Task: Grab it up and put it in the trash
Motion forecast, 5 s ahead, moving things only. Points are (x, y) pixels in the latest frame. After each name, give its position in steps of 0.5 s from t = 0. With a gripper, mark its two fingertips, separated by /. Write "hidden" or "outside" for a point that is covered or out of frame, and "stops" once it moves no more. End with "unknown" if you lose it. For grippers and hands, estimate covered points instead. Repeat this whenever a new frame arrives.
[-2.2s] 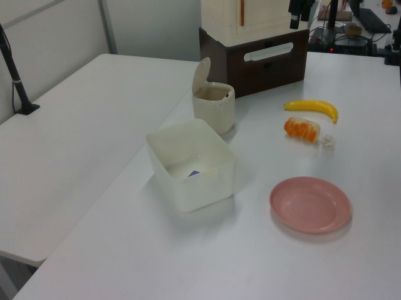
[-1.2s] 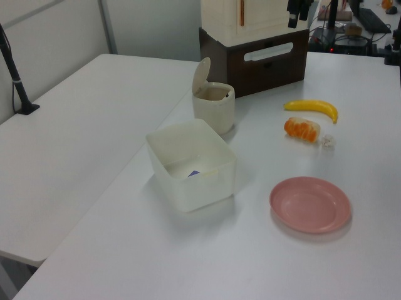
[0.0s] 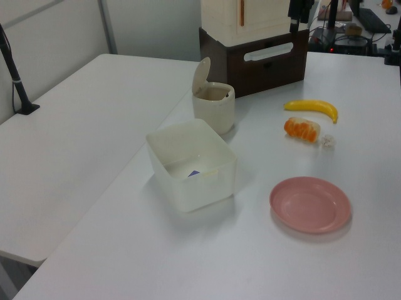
crumpled white paper ball: (328, 141) (328, 141) (328, 141) (328, 141) (328, 141) (328, 141) (328, 141) (328, 141) (327, 141) (325, 138) (309, 109)
gripper: (304, 23)/(294, 32) (310, 27)/(302, 37) (314, 37)/(311, 49) (322, 63)/(323, 75) (325, 85)/(328, 99) (330, 105)/(335, 120) (332, 117)/(338, 133) (330, 128)/(335, 144) (331, 135)/(333, 143) (330, 137)/(331, 139) (319, 114)/(319, 117)

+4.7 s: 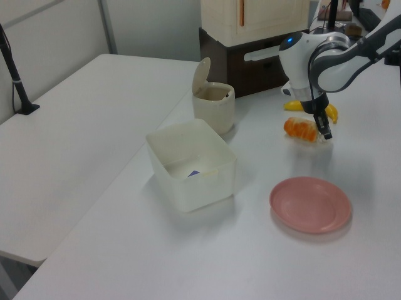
crumpled white paper ball: (323, 137) (302, 96) (267, 77) (235, 72) (218, 81) (214, 93) hidden hidden hidden hidden hidden
gripper: (329, 135)/(329, 137) (310, 96)/(310, 99) (277, 76)/(276, 78) (241, 76)/(238, 77) (222, 83)/(219, 84) (217, 87)/(214, 89) (224, 79)/(208, 86) (244, 51)/(225, 58) (289, 24)/(274, 35) (327, 6)/(318, 17) (322, 10)/(313, 18)

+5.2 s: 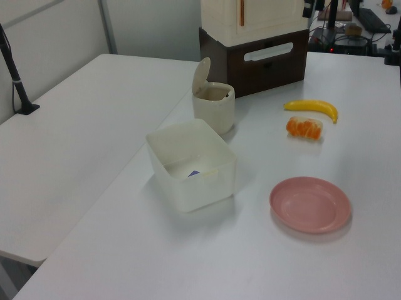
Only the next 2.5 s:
gripper: (319, 10)/(307, 17) (310, 19)/(295, 25) (306, 21)/(291, 27) (307, 20)/(292, 27) (311, 11)/(300, 19) (316, 12)/(306, 20)

